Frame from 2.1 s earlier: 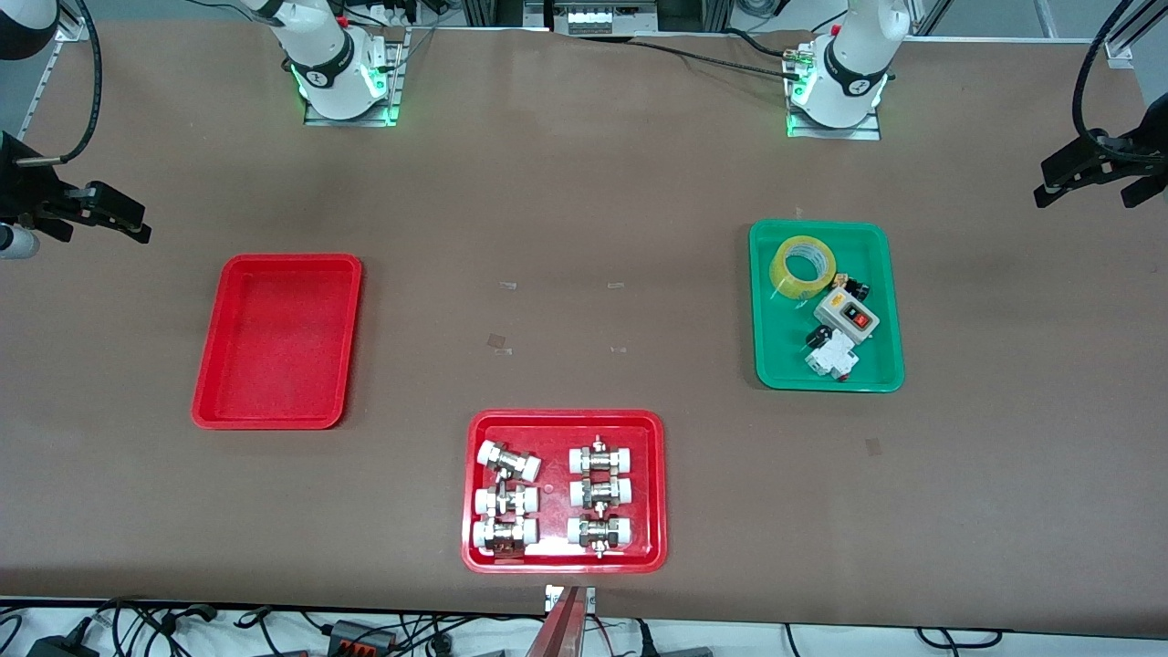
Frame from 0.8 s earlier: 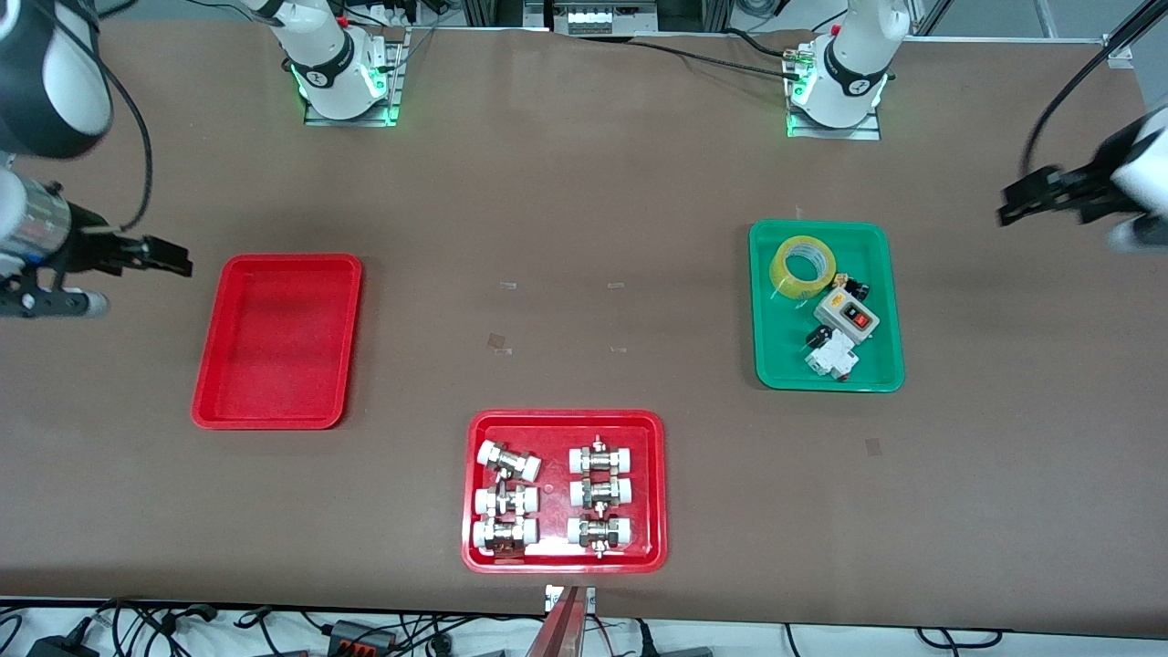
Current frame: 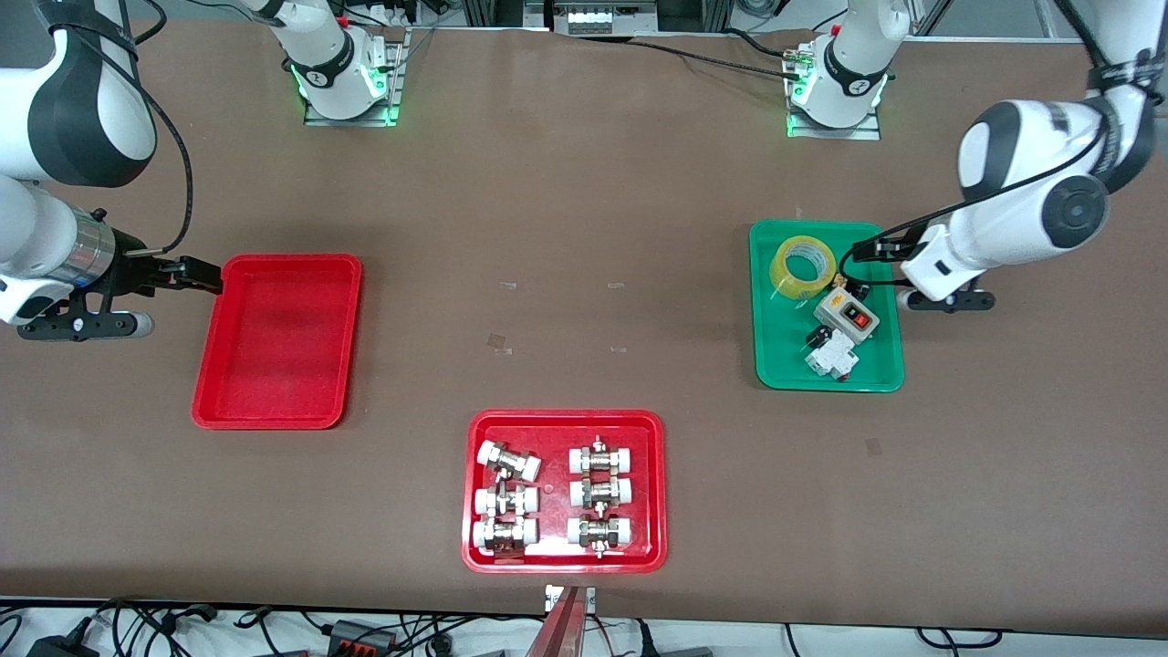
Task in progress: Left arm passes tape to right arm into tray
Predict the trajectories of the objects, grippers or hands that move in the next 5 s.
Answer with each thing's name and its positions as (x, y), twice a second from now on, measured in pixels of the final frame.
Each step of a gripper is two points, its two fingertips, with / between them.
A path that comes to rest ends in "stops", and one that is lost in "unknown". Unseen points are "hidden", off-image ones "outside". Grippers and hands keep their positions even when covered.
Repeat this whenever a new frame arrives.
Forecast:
yellow tape roll: (801, 266) (801, 266) (801, 266) (800, 266) (798, 265) (784, 263) (704, 252) (624, 240) (595, 238) (567, 235) (549, 234)
robot's left gripper: (856, 257)/(908, 257) (825, 266)/(870, 265) (814, 261)/(842, 262) (817, 259)/(833, 260) (820, 259)/(830, 260) (826, 257)/(836, 258) (726, 232)/(736, 231) (607, 212)/(617, 210) (576, 213)/(585, 211) stops
robot's right gripper: (154, 290)/(216, 288) (154, 291)/(217, 289) (167, 290)/(228, 287) (248, 288)/(294, 281) (262, 283)/(307, 274) (259, 282)/(304, 275) (296, 285)/(332, 278) (334, 289)/(360, 273) (410, 277)/(431, 249) (473, 257)/(500, 216) (499, 264)/(528, 225)

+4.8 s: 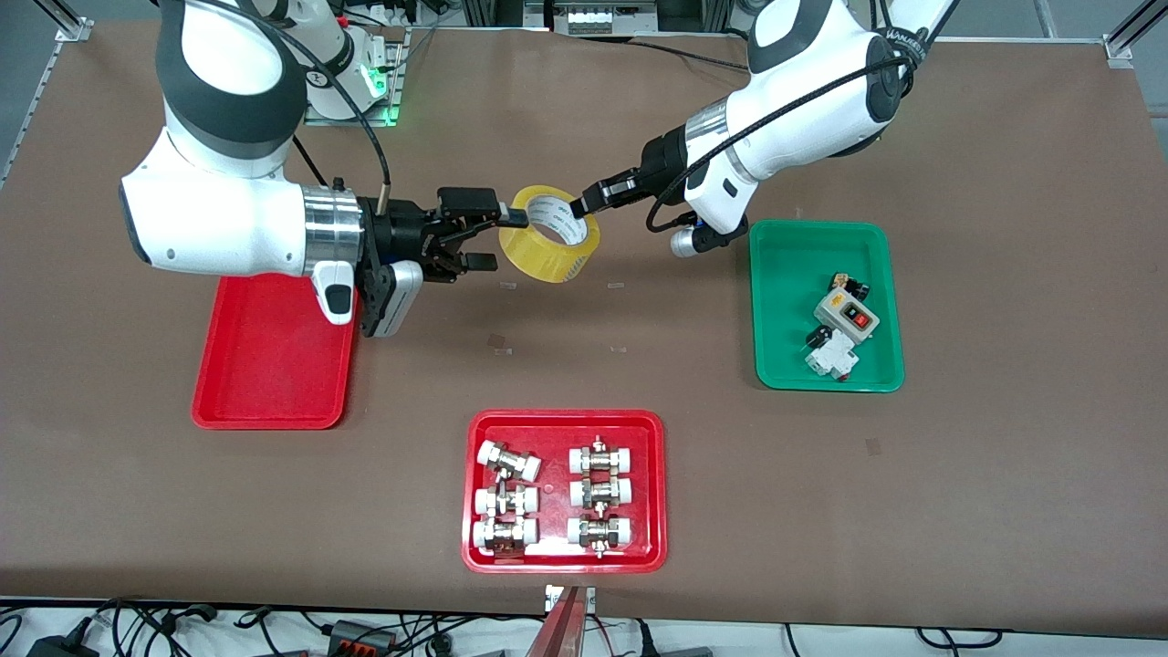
yellow tape roll: (549, 234) (549, 234) (549, 234) (549, 235) (546, 248) (515, 287) (402, 349) (306, 357) (286, 344) (283, 335) (280, 329)
robot's left gripper: (573, 211)/(582, 209) (572, 211)/(582, 208) (572, 211)/(582, 208) (572, 213)/(583, 210) (614, 216)/(655, 205) (725, 237)/(774, 221) (824, 257)/(876, 238) (937, 230)/(1000, 219) (1020, 193)/(1092, 185) (1008, 188)/(1082, 183) (1012, 203)/(1086, 197)
robot's right gripper: (497, 261)/(526, 221) (507, 260)/(537, 219) (518, 254)/(539, 225) (522, 251)/(539, 228) (520, 255)/(537, 232) (496, 295)/(512, 278) (375, 362)/(389, 356) (277, 363)/(283, 363) (259, 351)/(263, 349) (262, 334)/(264, 331) (257, 328)/(260, 325)

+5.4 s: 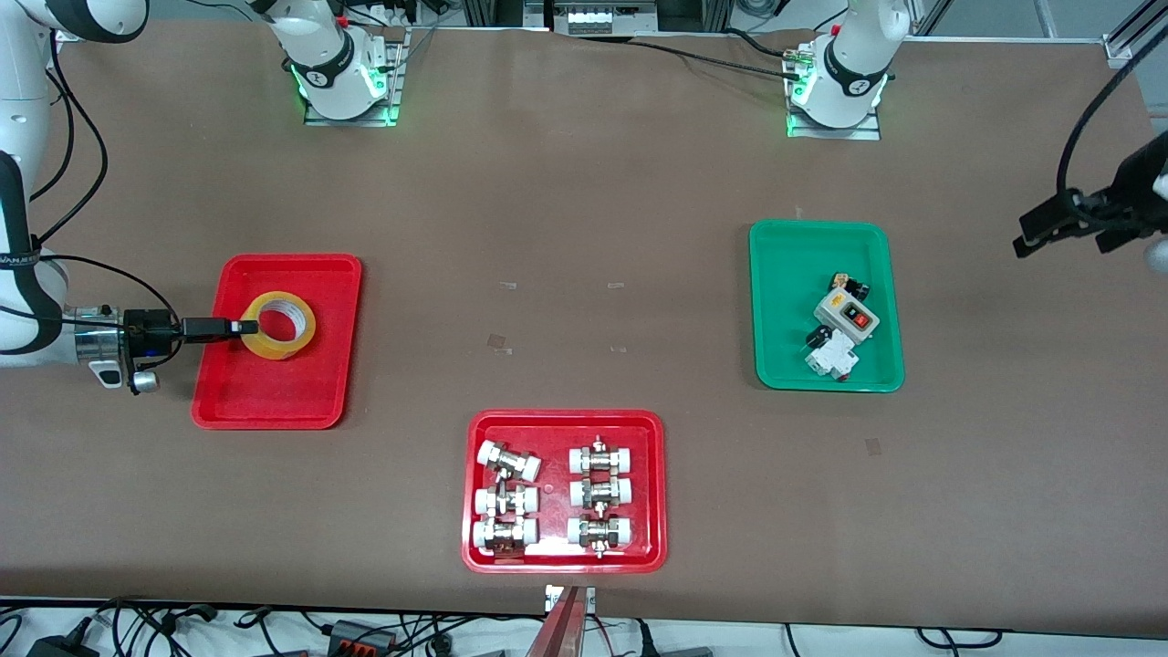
robot's right gripper: (254, 330)/(258, 326) (249, 338)/(259, 332) (242, 352)/(266, 341) (200, 367)/(235, 348) (168, 384)/(221, 366) (157, 351)/(220, 348) (55, 332)/(129, 334) (38, 323)/(114, 325) (36, 284)/(111, 287) (69, 252)/(139, 255) (69, 244)/(140, 248)

